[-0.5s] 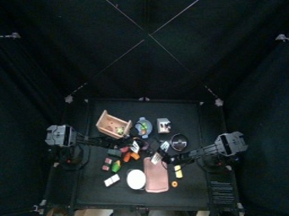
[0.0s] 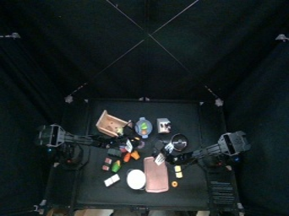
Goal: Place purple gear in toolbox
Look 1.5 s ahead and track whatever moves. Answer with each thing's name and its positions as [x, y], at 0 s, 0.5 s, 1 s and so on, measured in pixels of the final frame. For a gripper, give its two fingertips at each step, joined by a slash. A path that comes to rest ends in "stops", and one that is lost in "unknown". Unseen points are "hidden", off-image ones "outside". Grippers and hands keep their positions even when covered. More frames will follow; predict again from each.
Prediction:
purple gear: [140, 145] [127, 136] [116, 126] [121, 131]
robot's left gripper: [140, 140]/[142, 143] [125, 131]/[126, 134] [117, 123]/[120, 126] [115, 123]/[120, 127]

